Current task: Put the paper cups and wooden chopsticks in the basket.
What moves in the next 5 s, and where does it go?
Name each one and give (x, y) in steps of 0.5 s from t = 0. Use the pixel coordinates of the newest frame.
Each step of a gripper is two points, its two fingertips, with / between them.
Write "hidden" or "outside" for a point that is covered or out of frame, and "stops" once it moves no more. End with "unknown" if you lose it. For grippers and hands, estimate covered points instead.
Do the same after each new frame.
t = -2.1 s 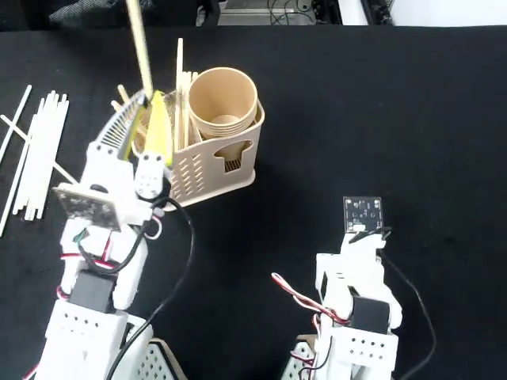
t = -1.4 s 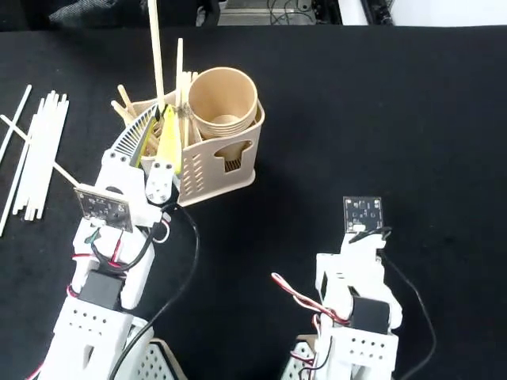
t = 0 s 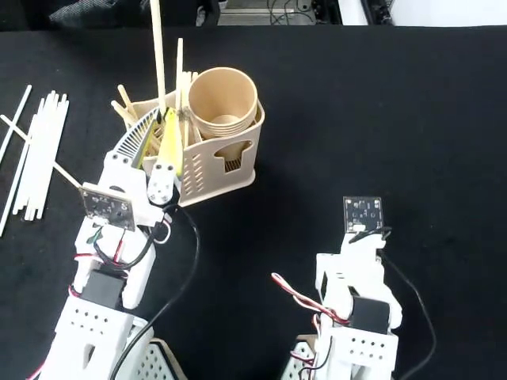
wooden chopstick: (160, 73) (162, 74) (162, 74) (162, 74) (162, 74) (163, 75) (164, 76) (158, 77) (129, 70) (131, 61) (134, 82)
left gripper: (158, 108)/(170, 108) (160, 110)/(172, 110) (160, 110)/(172, 110) (160, 110)/(172, 110) (160, 110)/(172, 110) (161, 111)/(172, 111) (161, 112)/(172, 112) (157, 113)/(168, 113) (133, 96)/(144, 93) (132, 71)/(145, 69) (137, 80)/(154, 78)

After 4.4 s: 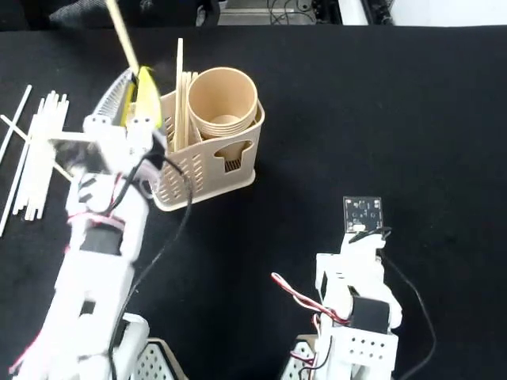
wooden chopstick: (131, 57) (133, 78) (136, 99) (137, 106) stops
wooden chopstick: (17, 176) (17, 176) (17, 176) (17, 176) (17, 176) (8, 168) (4, 165) hidden hidden hidden (8, 165)
wooden chopstick: (47, 157) (47, 157) (47, 157) (47, 157) (47, 157) (47, 157) (45, 155) (45, 154) (54, 150) (61, 146) (63, 148)
left gripper: (131, 70)/(143, 67) (136, 78)/(152, 76) (141, 87)/(162, 85) (28, 103)/(48, 96) (0, 149)/(11, 140) (0, 167)/(11, 157) (0, 166)/(7, 158) (0, 158)/(1, 152) (0, 155)/(8, 147) (0, 155)/(11, 146) (0, 159)/(16, 152)

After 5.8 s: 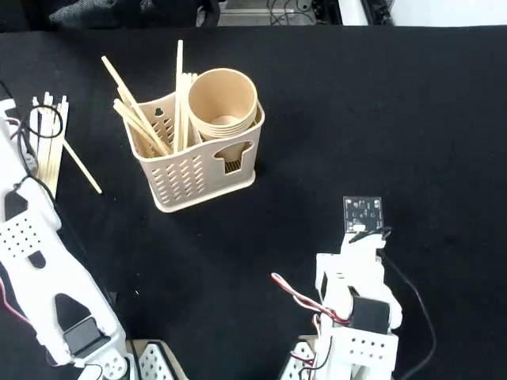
wooden chopstick: (137, 108) (137, 108) (137, 108) (137, 108) (137, 108) (137, 108) (151, 104) (167, 101) (158, 108) stops
wooden chopstick: (17, 162) (13, 158) (33, 152) (60, 149) (55, 131) (73, 113) (88, 76) (120, 66) (144, 133) stops
left gripper: (11, 162)/(21, 159) (7, 158)/(17, 155) (29, 152)/(39, 150) (55, 149)/(67, 147) (52, 138)/(63, 134) (67, 112)/(81, 109) (81, 73)/(94, 67) (111, 47)/(125, 42) (137, 70)/(169, 66) (57, 122)/(92, 113) (26, 154)/(58, 146)

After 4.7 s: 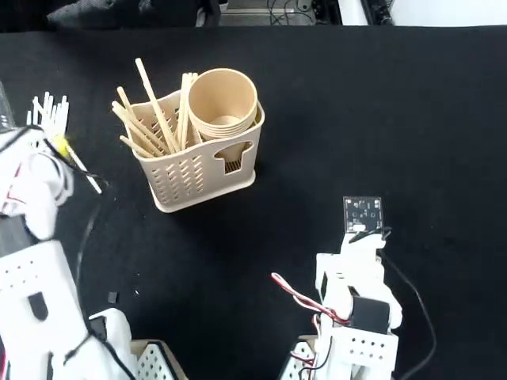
wooden chopstick: (41, 152) (41, 152) (31, 145) (21, 141) (19, 140) (14, 147) (7, 157) (5, 162) (5, 162) (24, 159) (44, 139)
left gripper: (28, 144)/(60, 137) (25, 162)/(55, 154) (13, 160)/(37, 154) (7, 154)/(24, 147) (11, 153)/(23, 149) (8, 165)/(19, 162) (1, 181)/(12, 178) (0, 196)/(7, 194) (0, 186)/(8, 183) (19, 169)/(30, 165) (40, 152)/(52, 149)

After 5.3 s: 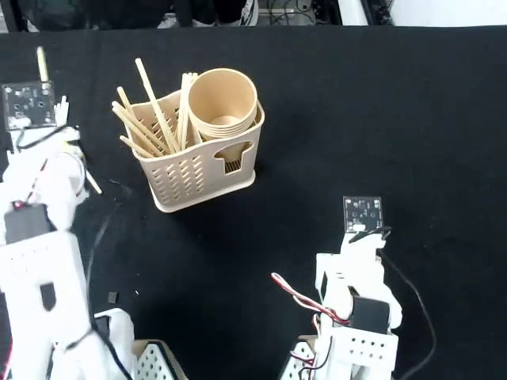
wooden chopstick: (54, 127) (81, 76) (101, 60) (117, 51) (113, 53) (110, 60) (108, 62) (106, 62) (111, 63) (105, 114) (100, 129)
left gripper: (52, 142)/(64, 140) (78, 78)/(90, 75) (96, 59)/(109, 58) (111, 45)/(124, 45) (106, 46)/(118, 45) (108, 63)/(119, 60) (107, 68)/(119, 64) (105, 68)/(117, 65) (110, 69)/(121, 67) (112, 69)/(132, 65) (113, 82)/(145, 75)

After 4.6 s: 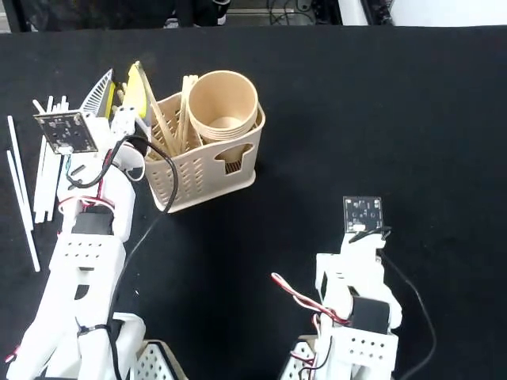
wooden chopstick: (158, 111) (159, 110) (163, 108) (167, 107) stops
wooden chopstick: (144, 135) (145, 139) (148, 145) (151, 151) stops
wooden chopstick: (103, 127) (100, 129) (97, 131) (95, 133) (96, 133) (100, 133) stops
wooden chopstick: (55, 158) (55, 158) (55, 158) (55, 158) (54, 157) (50, 156) (40, 156) (19, 164) (6, 166) (26, 123) (33, 112)
left gripper: (112, 69)/(134, 65) (113, 85)/(148, 78) (99, 96)/(136, 88) (71, 110)/(106, 102) (20, 137)/(44, 129) (33, 143)/(52, 136) (35, 149)/(49, 144) (15, 162)/(26, 158) (2, 162)/(13, 158) (21, 125)/(33, 120) (28, 112)/(41, 107)

